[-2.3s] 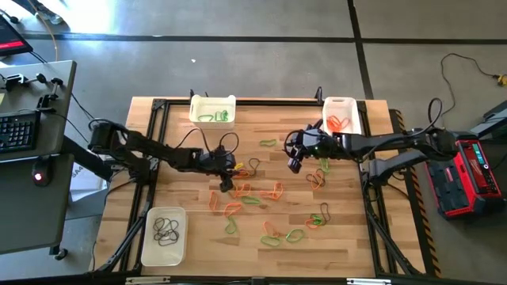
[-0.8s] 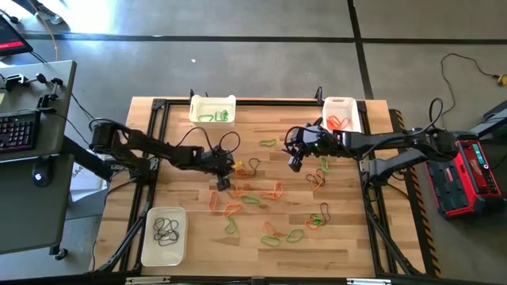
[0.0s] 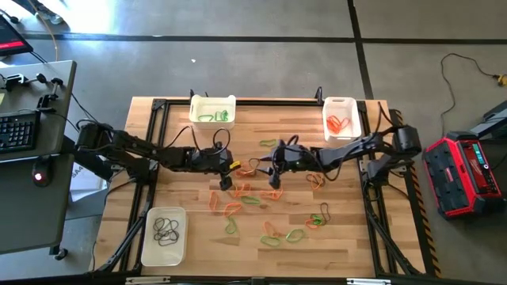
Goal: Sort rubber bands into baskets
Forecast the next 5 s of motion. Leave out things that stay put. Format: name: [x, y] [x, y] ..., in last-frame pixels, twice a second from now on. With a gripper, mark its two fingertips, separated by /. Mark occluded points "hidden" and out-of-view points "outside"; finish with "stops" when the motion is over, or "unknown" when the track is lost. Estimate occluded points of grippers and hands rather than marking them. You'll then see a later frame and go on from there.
orange rubber band: [247, 171] [249, 166] [250, 169] [253, 169] [253, 169] [253, 170] [254, 170] [258, 169] [266, 159] [311, 117] hidden
robot's left gripper: [240, 166]/[240, 166] [245, 165]/[245, 165] [246, 168]/[246, 168] [248, 169]/[248, 169] [249, 170]/[249, 170] [249, 172]/[249, 172] [250, 171]/[250, 171] [251, 169]/[251, 170] [251, 161]/[253, 168] stops
robot's right gripper: [257, 169]/[259, 161] [256, 170]/[258, 163] [257, 165]/[257, 164] [258, 174]/[259, 161] [257, 173]/[257, 167] [257, 178]/[258, 166] [256, 176]/[257, 163] [256, 171]/[256, 171] [268, 161]/[268, 161] [315, 121]/[315, 121] [336, 118]/[337, 118]

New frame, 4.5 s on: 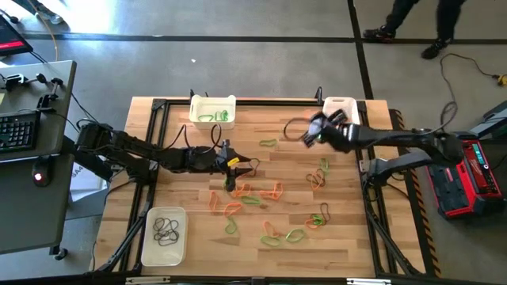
orange rubber band: [311, 117] hidden hidden [337, 127] [337, 127] hidden hidden hidden hidden hidden hidden
black rubber band: [253, 167] [253, 167] [253, 167] [253, 167] [253, 167] [253, 167] [253, 167] [253, 165] [235, 179] [205, 203] [176, 228]
robot's left gripper: [251, 160]/[252, 169] [250, 159]/[252, 167] [248, 156]/[250, 164] [244, 156]/[247, 163] [246, 155]/[249, 161] [249, 154]/[251, 161] [251, 158]/[251, 162] [253, 159]/[253, 159] [240, 174]/[240, 174] [200, 209]/[200, 209] [164, 224]/[164, 224]
robot's right gripper: [315, 121]/[315, 121] [336, 118]/[337, 118] [337, 120]/[343, 118] [330, 115]/[337, 113] [325, 115]/[332, 112] [313, 118]/[319, 114] [308, 121]/[314, 116] [306, 123]/[312, 118] stops

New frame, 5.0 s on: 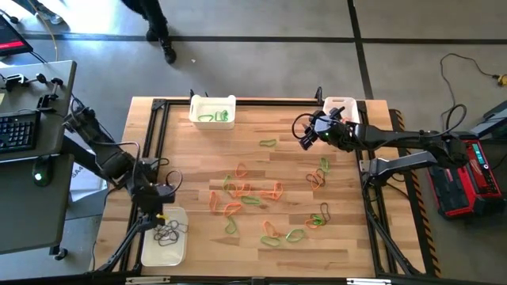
black rubber band: [176, 228] [167, 230] [170, 238] [171, 248] stops
robot's left gripper: [164, 224]/[164, 224] [151, 230]/[151, 230] [162, 234]/[162, 234] [165, 231]/[166, 236] [182, 217]/[183, 225] [216, 185]/[216, 193] [226, 169]/[228, 176] [228, 173]/[228, 178] [228, 165]/[228, 165] [219, 125]/[219, 125] [214, 103]/[214, 103]
robot's right gripper: [303, 125]/[309, 120] [303, 125]/[308, 120] [301, 128]/[306, 122] [299, 130]/[305, 125] [298, 133]/[303, 127] stops

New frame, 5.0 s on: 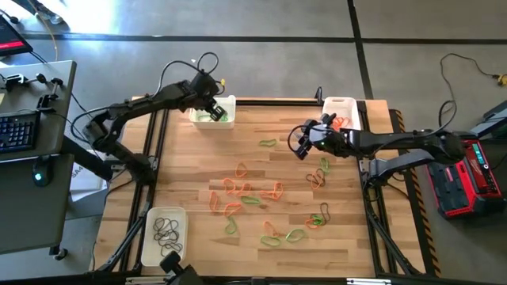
green rubber band: [268, 142] [268, 142] [268, 142] [268, 142] [268, 142] [266, 141] [263, 139] [260, 136] [233, 119] [222, 114] hidden
robot's left gripper: [214, 103]/[214, 103] [216, 104]/[219, 107] [240, 106]/[242, 110] [253, 123]/[253, 124] [258, 137]/[259, 144] [260, 138]/[262, 146] [260, 141]/[261, 145] [254, 131]/[254, 131] [221, 103]/[221, 103] [213, 109]/[215, 110] [224, 109]/[227, 114]
robot's right gripper: [295, 134]/[300, 128] [287, 137]/[292, 131] [279, 137]/[279, 137] [282, 141]/[282, 141] stops

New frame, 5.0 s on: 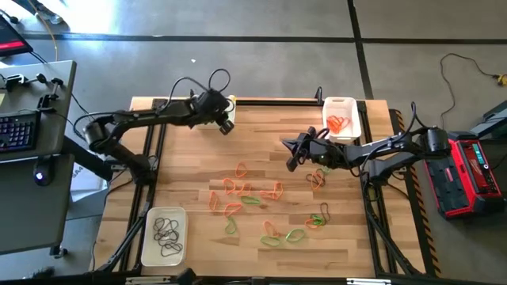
orange rubber band: [278, 190] [278, 190] [278, 189] [278, 189] [281, 184] [311, 150] [328, 125] hidden hidden hidden [341, 124]
robot's left gripper: [224, 109]/[227, 114] [236, 124]/[239, 129] [241, 147]/[243, 153] [241, 155]/[242, 161] stops
robot's right gripper: [283, 142]/[283, 142] [275, 160]/[276, 155] [279, 184]/[280, 176] [279, 185]/[280, 180] [283, 177]/[283, 176] [310, 144]/[310, 144] [345, 116]/[345, 116] [349, 120]/[349, 120] [341, 117]/[349, 116] [299, 148]/[304, 141] [281, 187]/[283, 178]

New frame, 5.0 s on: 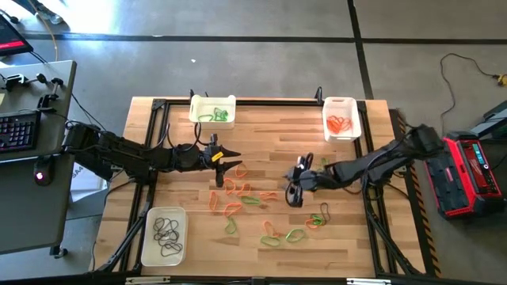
orange rubber band: [269, 195] [269, 195] [294, 163] [320, 132] [335, 116] [336, 122] hidden hidden hidden hidden hidden
robot's left gripper: [241, 155]/[242, 161] [241, 155]/[242, 161] [240, 156]/[242, 162] [240, 159]/[241, 165] [239, 155]/[241, 160] [239, 154]/[241, 160] [237, 152]/[239, 158] [240, 169]/[241, 176] [241, 173]/[241, 181] [240, 173]/[240, 173] [251, 161]/[251, 161]
robot's right gripper: [281, 187]/[283, 178] [275, 200]/[276, 192] [277, 188]/[277, 188] [303, 143]/[303, 143] [339, 120]/[339, 120] [344, 124]/[346, 123] [342, 123]/[349, 120] [323, 118]/[330, 114] [311, 126]/[318, 121] [303, 131]/[308, 125] [292, 152]/[295, 145]

